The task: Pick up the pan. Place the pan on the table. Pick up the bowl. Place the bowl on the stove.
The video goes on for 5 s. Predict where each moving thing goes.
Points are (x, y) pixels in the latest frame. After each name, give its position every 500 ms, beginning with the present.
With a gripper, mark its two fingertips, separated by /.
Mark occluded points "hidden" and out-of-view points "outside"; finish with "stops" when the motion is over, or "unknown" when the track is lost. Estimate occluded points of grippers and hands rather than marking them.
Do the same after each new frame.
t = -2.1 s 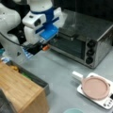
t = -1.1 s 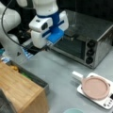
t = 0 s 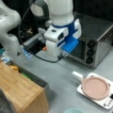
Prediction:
gripper: (62, 58)/(72, 49) (65, 60)/(75, 51) (67, 65)/(76, 55) (70, 70)/(79, 61) (71, 73)/(79, 63) (72, 77)/(81, 67) (73, 79)/(81, 70) (73, 82)/(82, 72) (73, 82)/(82, 73) (72, 83)/(82, 74) (72, 83)/(81, 74)

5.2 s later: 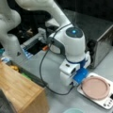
pink pan with white handle: (94, 87) (94, 87) (93, 88) (93, 88) (93, 88) (88, 86) (82, 83) (75, 80) (66, 74) (61, 71) (59, 73)
gripper: (72, 83)/(81, 74) (73, 83)/(81, 74) (76, 79)/(79, 76) (76, 79)/(78, 77) (76, 79)/(78, 76) (75, 75)/(77, 73) (68, 72)/(70, 70) (59, 70)/(62, 68) (50, 64)/(52, 62) (48, 63)/(50, 61) (46, 65)/(49, 63)

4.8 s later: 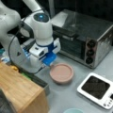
pink pan with white handle: (60, 72) (60, 73) (61, 74) (61, 74) (60, 75) (60, 76) stops
gripper: (47, 64)/(49, 62) (46, 66)/(48, 64) (48, 67)/(50, 65) (47, 67)/(49, 65) (47, 68)/(50, 65) (44, 71)/(53, 63) (44, 71)/(53, 63) (44, 70)/(53, 62) (43, 66)/(52, 59) (42, 62)/(51, 54) (41, 56)/(51, 48)

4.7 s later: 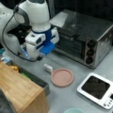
gripper: (41, 59)/(51, 52) (41, 53)/(52, 45) (47, 51)/(58, 43) (53, 59)/(65, 49) (55, 62)/(67, 52) (56, 73)/(68, 61) (59, 84)/(72, 71) (63, 96)/(75, 82) (63, 106)/(76, 91) outside/(70, 101) outside/(68, 107)

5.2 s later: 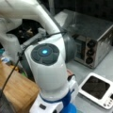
gripper: outside/(69, 110) outside outside outside outside outside outside outside outside outside outside

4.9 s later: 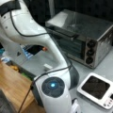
mint green bowl: hidden hidden hidden (74, 111) (75, 111) (78, 110) (86, 104) (94, 99) (101, 93) (105, 87) (107, 84)
gripper: outside outside outside outside outside outside outside (83, 109)/(83, 108) (90, 100)/(91, 100) (95, 95)/(95, 94) (97, 90)/(98, 90)

